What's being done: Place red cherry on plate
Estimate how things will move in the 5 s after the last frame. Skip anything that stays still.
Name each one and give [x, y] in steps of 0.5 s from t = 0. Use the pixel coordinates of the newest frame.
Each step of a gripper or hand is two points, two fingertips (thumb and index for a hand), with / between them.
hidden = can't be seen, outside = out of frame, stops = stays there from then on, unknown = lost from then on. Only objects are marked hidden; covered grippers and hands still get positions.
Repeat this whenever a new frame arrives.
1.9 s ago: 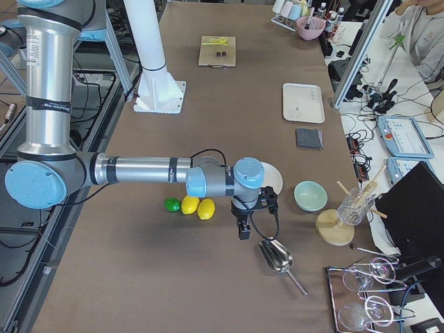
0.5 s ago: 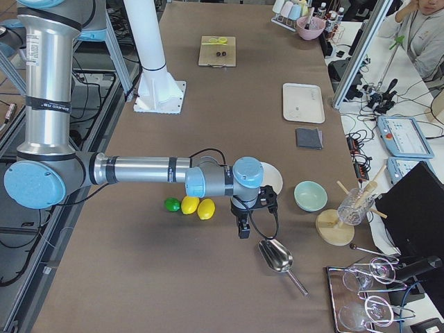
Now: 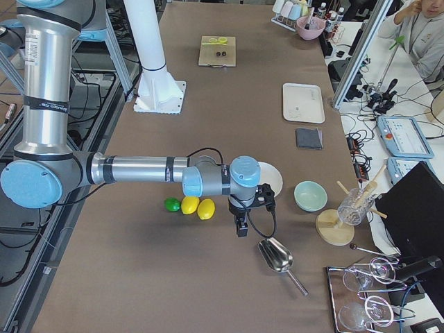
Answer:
round white plate: [260, 181] [260, 181] [260, 181] [260, 181] [260, 181] [260, 181] [260, 181] [259, 172] [255, 151] [251, 130] [242, 119]
robot's left gripper: outside/[241, 3] outside/[241, 3] outside/[241, 3] outside/[241, 2] outside/[241, 2] outside/[241, 2] outside/[241, 2] outside/[241, 2] outside/[243, 4] [241, 12]/[240, 17] [233, 28]/[233, 33]
robot's right gripper: [235, 209]/[239, 232] [231, 210]/[235, 233] [228, 206]/[231, 229] [245, 200]/[246, 222] [258, 196]/[258, 215] [256, 192]/[257, 207] [254, 193]/[255, 206] [255, 198]/[255, 201] [260, 186]/[260, 187] [250, 146]/[250, 147] [234, 119]/[234, 119]

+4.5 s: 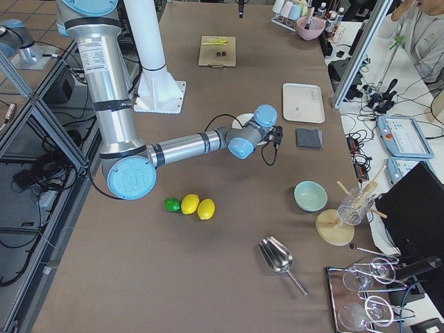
round white plate: [251, 129] [242, 119] [233, 108] [224, 98] stops
dark red cherry: [224, 53] [224, 53] [224, 53] [224, 53] [224, 53] [224, 53] [225, 54] [227, 55] [227, 62] [224, 80] [223, 88]
dark red cherry: [218, 53] [218, 53] [218, 53] [218, 53] [218, 53] [218, 53] [218, 54] [221, 57] [221, 65] [217, 83] [216, 90]
robot's left gripper: [241, 13]/[240, 17] [233, 29]/[233, 33] [226, 42]/[227, 47] [223, 48]/[223, 52] [223, 50]/[223, 54] [223, 52]/[223, 55] [223, 53]/[223, 53] [224, 52]/[224, 52] [228, 60]/[229, 61] [224, 80]/[224, 81] [220, 88]/[220, 89]
robot's right gripper: [250, 145]/[250, 146] [233, 118]/[233, 119] [224, 110]/[223, 111] [220, 109]/[220, 110] [218, 109]/[218, 109] [217, 108]/[217, 109] [219, 102]/[217, 110] [228, 99]/[224, 114] [242, 117]/[239, 133] [244, 141]/[243, 159] [242, 153]/[242, 171]

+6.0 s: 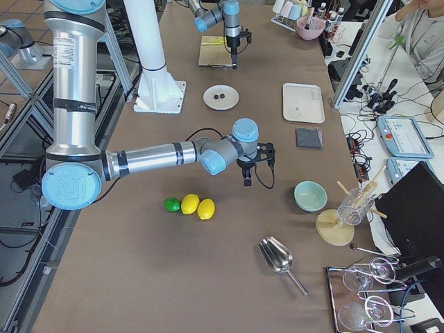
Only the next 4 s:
human hand on the left: [425, 5]/[429, 2] [425, 5]/[430, 2] [425, 5]/[430, 2] [424, 6]/[429, 3] [424, 7]/[428, 5] [423, 8]/[428, 6] [423, 9]/[427, 9] [412, 19]/[416, 22] [396, 33]/[401, 37]
robot's left gripper: [234, 62]/[234, 69] [250, 25]/[245, 31] outside/[243, 5] outside/[236, 0] stops
robot's right gripper: [246, 164]/[247, 183] [247, 185]/[253, 205] [242, 195]/[248, 217] [238, 199]/[244, 221] stops

